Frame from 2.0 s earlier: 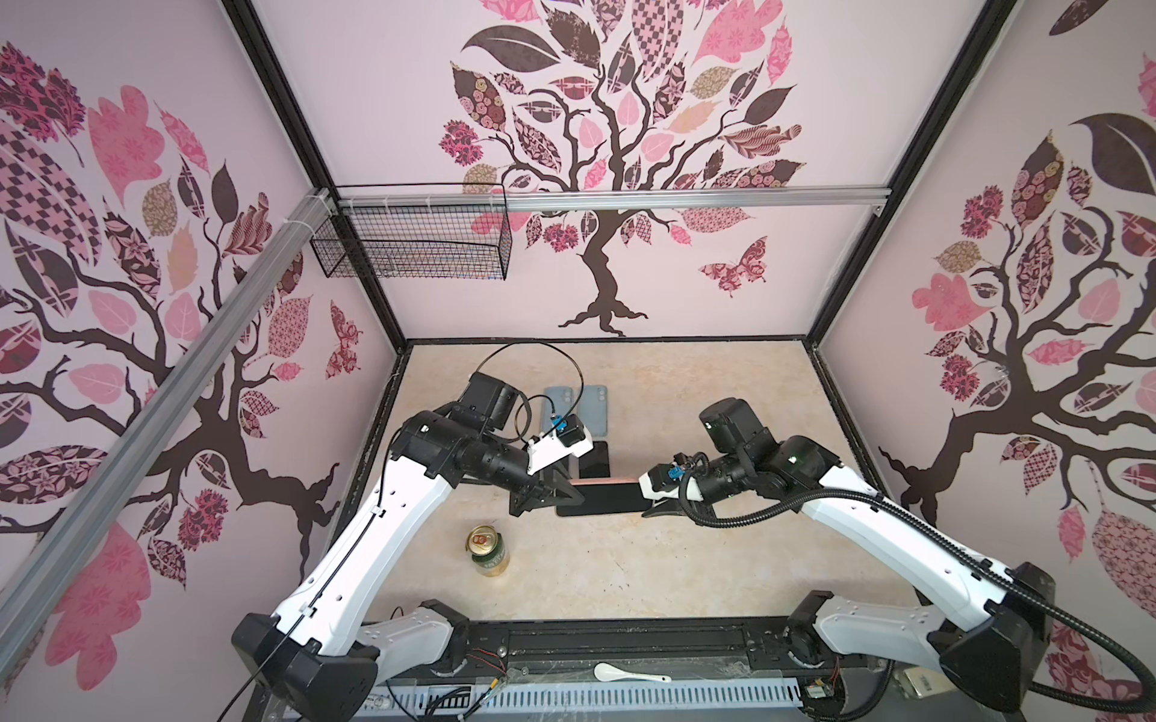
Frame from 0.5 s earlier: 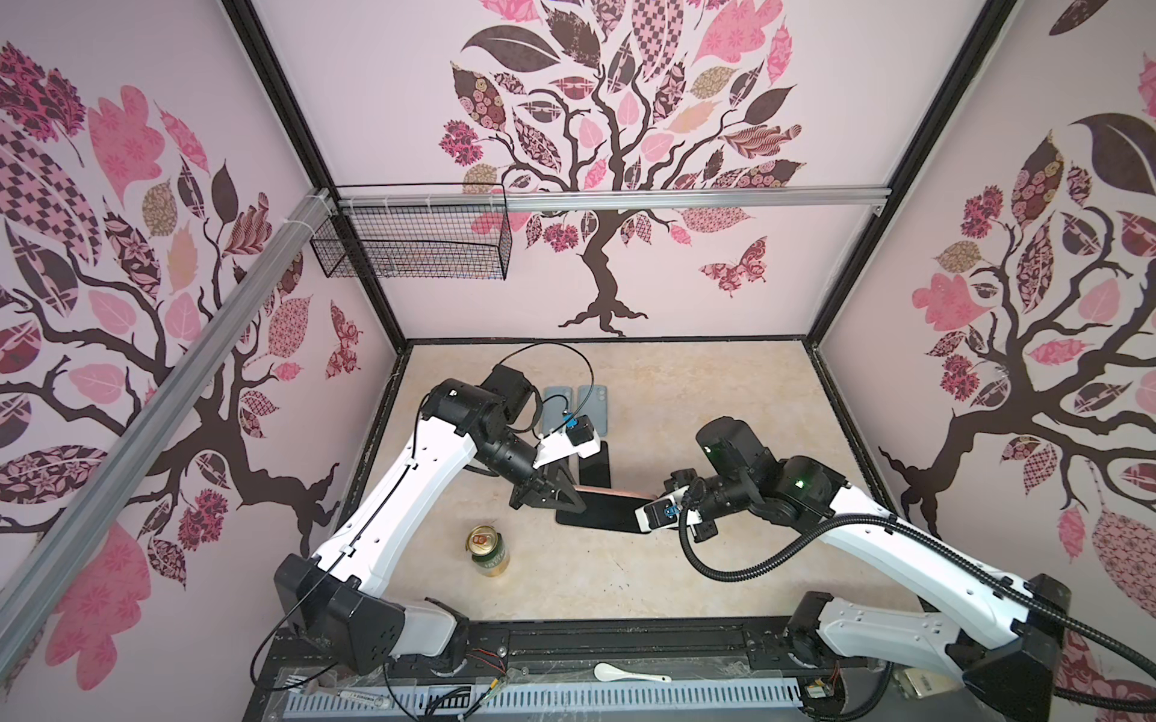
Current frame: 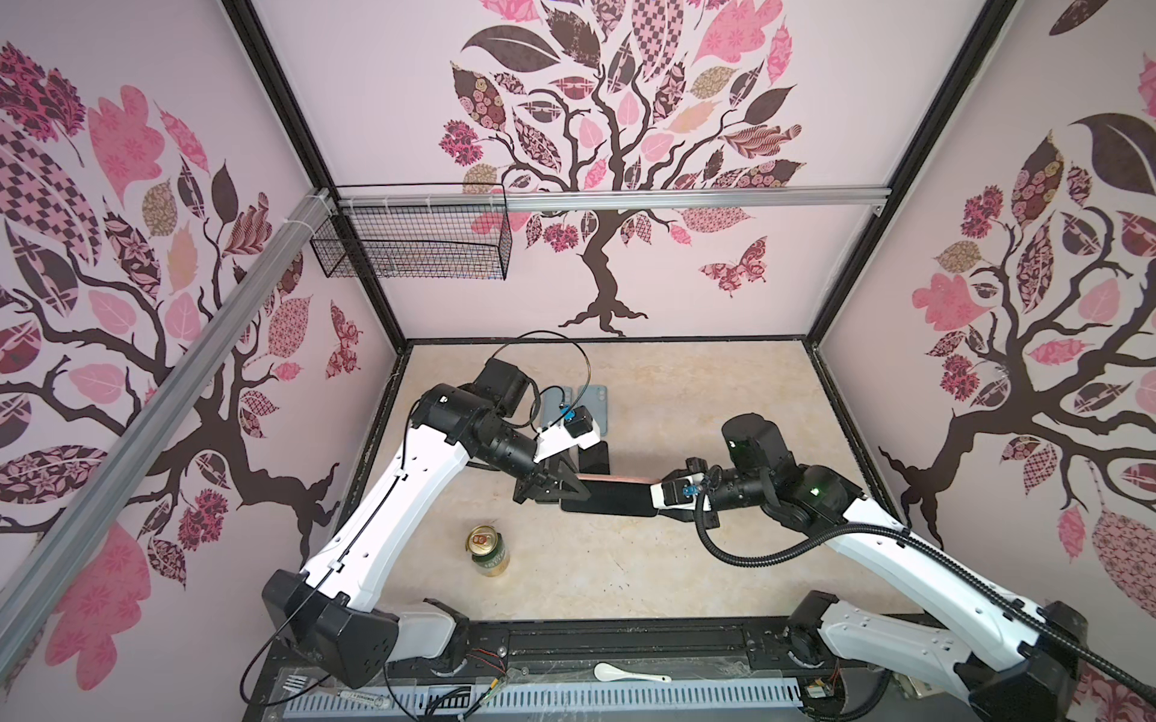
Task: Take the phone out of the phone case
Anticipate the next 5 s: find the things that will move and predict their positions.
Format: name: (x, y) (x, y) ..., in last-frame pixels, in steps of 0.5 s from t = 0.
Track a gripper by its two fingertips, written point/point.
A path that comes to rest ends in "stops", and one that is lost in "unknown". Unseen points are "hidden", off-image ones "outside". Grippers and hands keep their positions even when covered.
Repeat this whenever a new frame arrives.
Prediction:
black smartphone: (609, 496) (603, 466) (606, 442) (613, 440) stops
pink phone case: (609, 495) (603, 463) (606, 439) (613, 438) stops
robot's left gripper: (587, 489)/(587, 494) (580, 471)/(581, 476) (582, 448)/(585, 452) (588, 449)/(590, 454) (590, 451)/(591, 456) (590, 453)/(592, 458) (590, 452)/(591, 457) (590, 444)/(591, 449) (592, 441)/(593, 446) (599, 447)/(600, 453) (600, 452)/(601, 458)
robot's right gripper: (646, 512)/(643, 493) (655, 485)/(662, 456) (655, 456)/(663, 429) (654, 455)/(662, 428) (654, 456)/(661, 429) (654, 456)/(660, 430) (654, 451)/(657, 428) (664, 439)/(662, 416) (666, 435)/(664, 411) (659, 439)/(660, 413) (659, 442)/(658, 418)

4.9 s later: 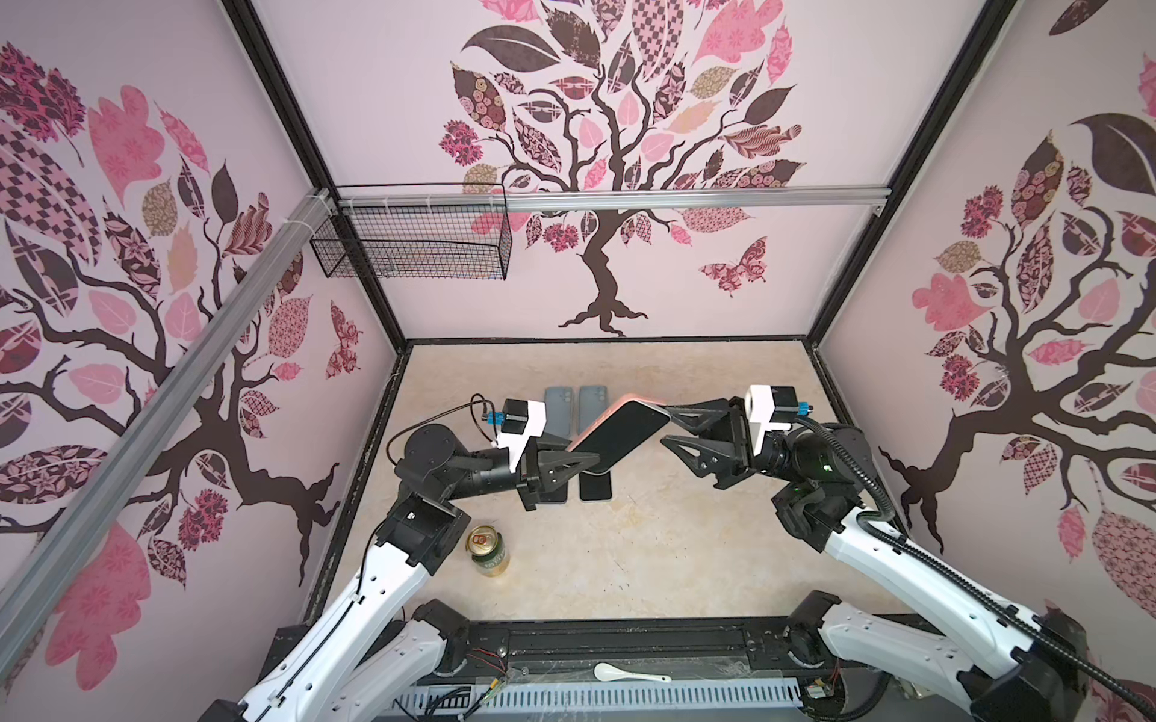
black smartphone: (620, 435) (618, 439) (616, 442) (616, 442) (622, 447) (630, 453) (631, 438) (630, 424) (627, 431) (641, 454) (650, 480)
pink phone case: (620, 433) (618, 437) (616, 440) (616, 440) (622, 443) (629, 449) (630, 435) (629, 421) (626, 427) (640, 451) (650, 475)
robot's left gripper: (600, 451)/(601, 456) (600, 453)/(601, 459) (601, 460)/(603, 465) (603, 461)/(604, 466) (608, 467)/(609, 472) (611, 466)/(612, 471) (612, 441)/(612, 447) (609, 433)/(610, 439) (607, 439)/(608, 445) (581, 414)/(601, 436) (558, 411)/(589, 425)
robot's right gripper: (659, 442)/(658, 416) (651, 431)/(651, 412) (649, 437)/(651, 420) (650, 440)/(649, 421) (635, 446)/(638, 426) (638, 455)/(636, 437) (636, 434)/(633, 416) (632, 418)/(631, 406) (628, 420)/(628, 415) (634, 439)/(636, 434) (641, 473)/(643, 468)

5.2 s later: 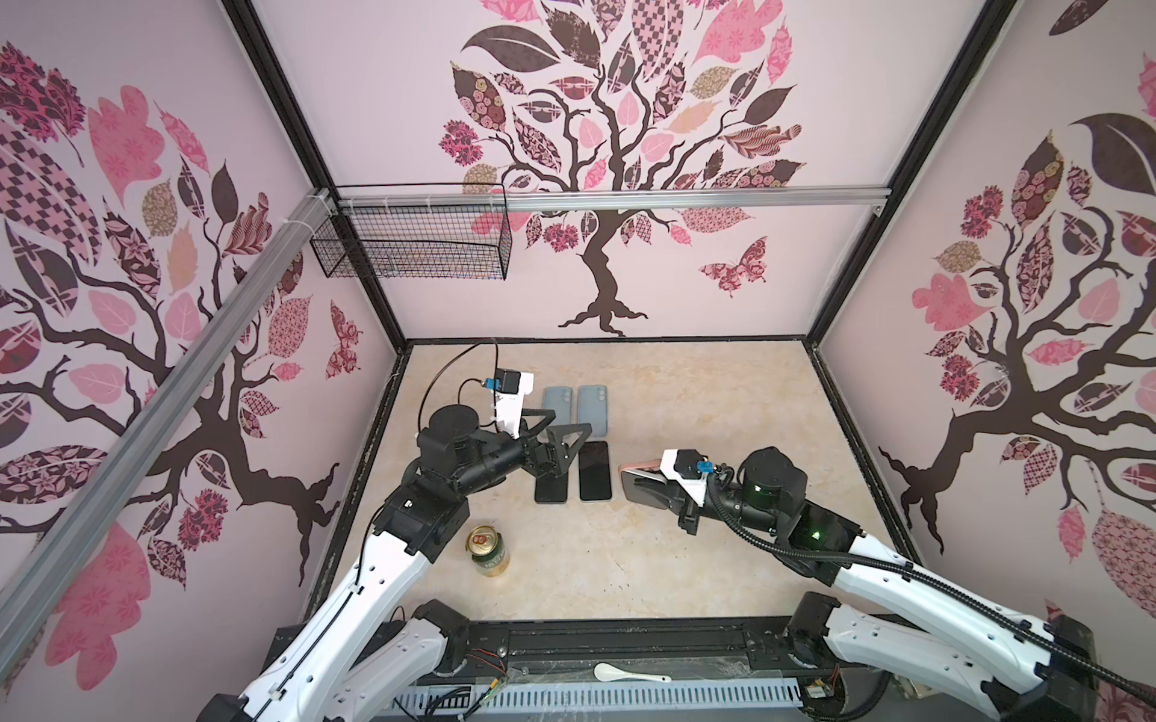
black smartphone: (650, 489) (648, 507) (645, 511) (645, 514) (645, 516) (645, 518) (645, 518) (645, 518) (646, 521) (645, 513) (638, 503)
pink phone case: (650, 484) (647, 502) (643, 505) (641, 507) (641, 507) (641, 507) (641, 507) (638, 504) (615, 483) (584, 462) (568, 456)
robot's left gripper: (557, 414)/(590, 428) (574, 429)/(600, 454) (610, 469)/(629, 495) (621, 481)/(637, 503) (631, 489)/(642, 509) (626, 488)/(636, 506) (629, 490)/(639, 508) (635, 500)/(637, 503) (609, 467)/(611, 470) (570, 443)/(574, 445) (553, 445)/(556, 446)
robot's right gripper: (635, 482)/(637, 477) (631, 507)/(631, 501) (628, 510)/(628, 504) (627, 516)/(627, 510) (627, 518)/(627, 512) (628, 519)/(627, 513) (628, 522)/(628, 517) (628, 522)/(628, 516) (629, 522)/(629, 516) (626, 507)/(628, 502) (623, 489)/(626, 486)

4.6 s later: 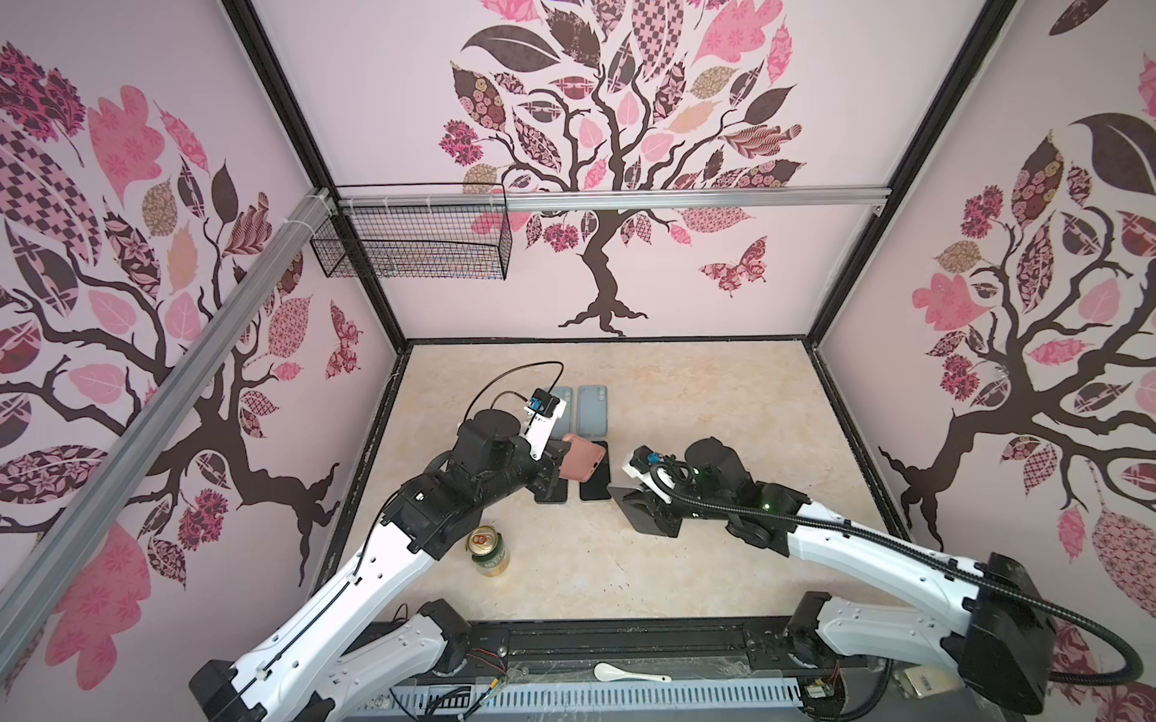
black smartphone: (645, 511) (636, 501) (627, 492) (634, 479) (635, 474) stops
pink phone case: (578, 458) (565, 456) (552, 453) (557, 457) (564, 463) (571, 468) (573, 470) (574, 471) (556, 461) (519, 445) (521, 443)
robot's left gripper: (565, 443)/(568, 445) (548, 443)/(551, 444) (536, 437)/(539, 438) (548, 443)/(551, 444) (561, 448)/(564, 449) (559, 449)/(562, 450) (559, 453)/(562, 454) (560, 453)/(563, 454) (540, 441)/(543, 442) (493, 436)/(495, 435) (494, 435)/(497, 434)
robot's right gripper: (624, 501)/(626, 497) (618, 483)/(621, 481) (615, 477)/(619, 476) (641, 463)/(644, 464) (636, 450)/(639, 451) (630, 454)/(633, 455) (633, 450)/(640, 454) (640, 448)/(649, 453) (658, 459)/(678, 463) (614, 451)/(648, 447) (618, 464)/(652, 457)

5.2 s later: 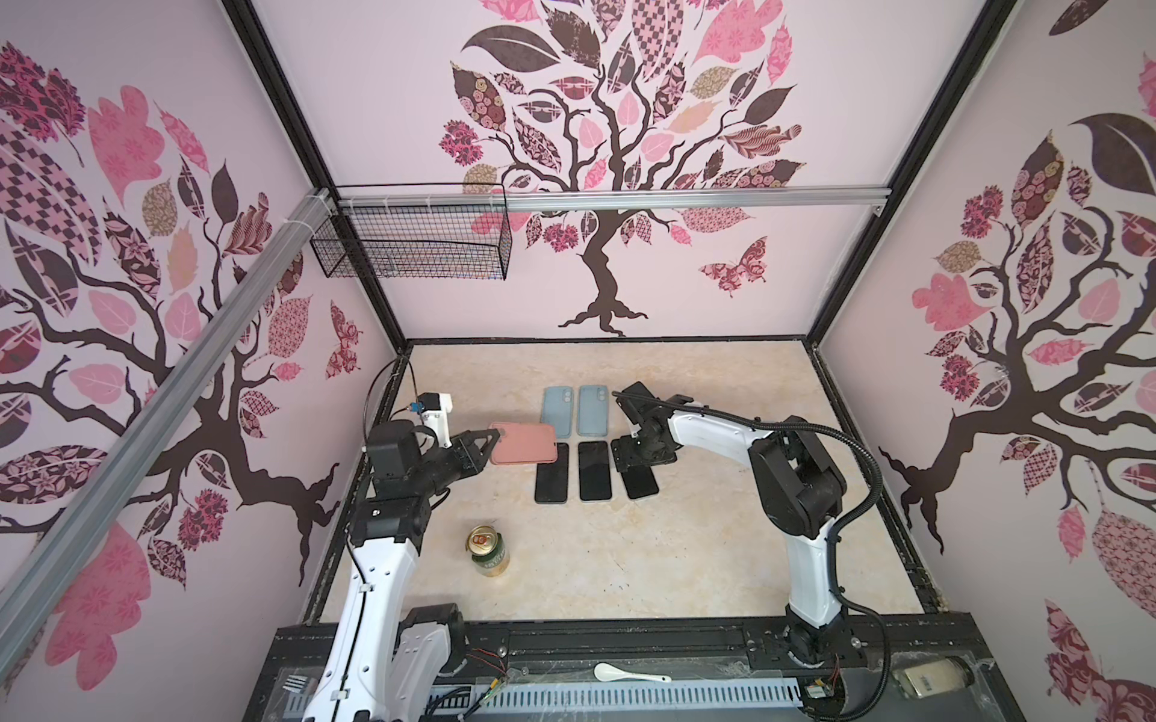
pink phone case: (522, 442) (522, 442) (523, 443) (524, 444) (542, 454) (569, 473) (591, 500) (598, 512) (599, 515) (610, 498) (629, 463)
robot's left gripper: (495, 434)/(497, 433) (496, 434)/(498, 433) (497, 436)/(499, 435) (497, 436)/(499, 435) (504, 442)/(506, 441) (546, 450)/(548, 450) (583, 477)/(584, 480) (583, 480)/(584, 483) (583, 481)/(584, 483) (582, 476)/(586, 485) (543, 421)/(580, 443)
robot's right gripper: (618, 465)/(652, 459) (617, 465)/(650, 458) (619, 463)/(650, 459) (622, 461)/(652, 459) (625, 459)/(659, 459) (651, 419)/(684, 410) (626, 485)/(634, 453) (608, 508)/(610, 488) (608, 500)/(609, 494) (609, 494)/(609, 492) (631, 449)/(632, 449)

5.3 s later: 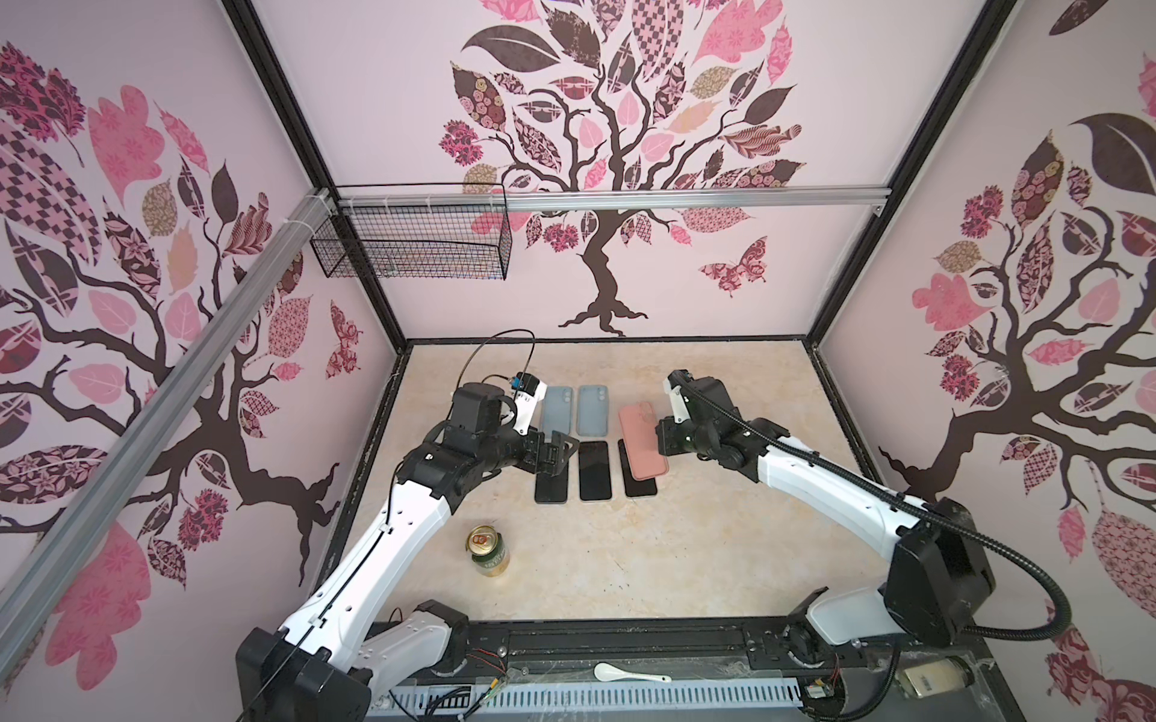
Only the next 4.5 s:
pink phone case: (641, 440) (634, 423) (621, 421) (623, 404) stops
robot's left gripper: (538, 431)/(577, 443) (523, 430)/(565, 427) (515, 415)/(555, 407) (530, 417)/(571, 411) (533, 420)/(573, 414) (531, 424)/(572, 420) (531, 426)/(572, 422) (530, 423)/(570, 419) (508, 407)/(553, 404) (471, 431)/(519, 425)
robot's right gripper: (657, 430)/(658, 430) (652, 412)/(653, 412) (638, 410)/(639, 410) (640, 396)/(640, 396) (641, 391)/(641, 391) (644, 396)/(644, 396) (643, 399)/(646, 399) (638, 395)/(652, 397) (640, 371)/(675, 378) (683, 408)/(721, 413)

